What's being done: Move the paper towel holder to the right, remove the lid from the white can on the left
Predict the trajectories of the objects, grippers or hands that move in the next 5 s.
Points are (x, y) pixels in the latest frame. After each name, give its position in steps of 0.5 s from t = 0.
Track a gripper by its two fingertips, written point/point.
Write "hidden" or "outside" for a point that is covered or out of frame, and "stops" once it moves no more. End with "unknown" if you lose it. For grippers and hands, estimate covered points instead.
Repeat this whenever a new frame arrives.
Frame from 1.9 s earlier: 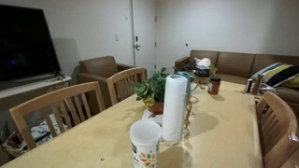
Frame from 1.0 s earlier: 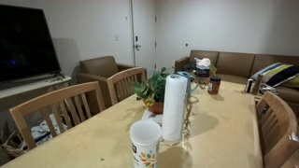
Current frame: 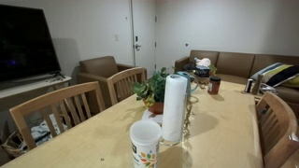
gripper: outside outside outside outside outside/(280, 2) (230, 5)/(260, 17) (228, 20)/(259, 29) (217, 40)/(243, 47) (202, 41)/(226, 46) (181, 47)/(204, 52) (181, 56)/(203, 59)

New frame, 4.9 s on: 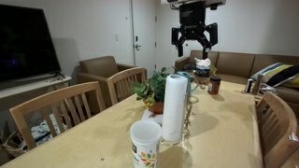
gripper: (181, 56)/(203, 59) (179, 59)/(202, 62) (172, 71)/(194, 74) (168, 75)/(188, 78) (165, 71)/(187, 73) (165, 74)/(186, 77) (165, 79)/(185, 81) (164, 80)/(184, 82) (169, 82)/(179, 83) (173, 83)/(175, 83) (174, 81)/(177, 81)

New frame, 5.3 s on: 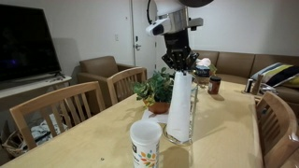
paper towel holder with roll: (180, 109) (200, 111) (218, 113) (228, 106) (228, 94) (223, 81) (217, 78) (210, 80) (202, 88) (199, 91) (199, 91)
gripper: (180, 78)/(183, 78) (202, 80)/(205, 80) (220, 81)/(223, 81) (233, 77)/(236, 77) (233, 66)/(236, 66) (232, 53)/(235, 53) (222, 52)/(224, 52) (214, 58)/(215, 58) (205, 67)/(206, 67) (202, 69)/(205, 70) (198, 63)/(208, 64)

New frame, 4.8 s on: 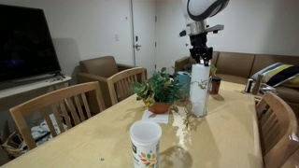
gripper: (199, 66)/(206, 67) (197, 53)/(210, 55) (191, 39)/(209, 41) (169, 49)/(192, 53) (156, 65)/(179, 72) (148, 74)/(170, 81) (148, 76)/(170, 82) (146, 85)/(168, 90) (138, 92)/(160, 97) (133, 97)/(156, 102) (130, 103)/(153, 107)

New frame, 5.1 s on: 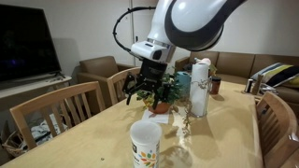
gripper: (129, 103)/(153, 108) (131, 107)/(155, 111) (134, 111)/(158, 115) (134, 112)/(158, 116) (132, 112)/(156, 116) (132, 114)/(156, 119) (136, 116)/(159, 122) (134, 117)/(158, 122) (137, 118)/(160, 122) (136, 118)/(160, 123) (135, 119)/(159, 123)

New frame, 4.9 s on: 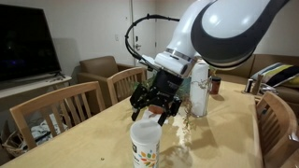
gripper: (135, 119)/(159, 123) (134, 119)/(158, 124) (133, 120)/(158, 125) (134, 121)/(158, 125) (134, 122)/(158, 126) (132, 122)/(157, 126) (123, 114)/(151, 118) (127, 106)/(154, 111) (141, 107)/(164, 112) (142, 116)/(166, 120) (142, 119)/(166, 123)

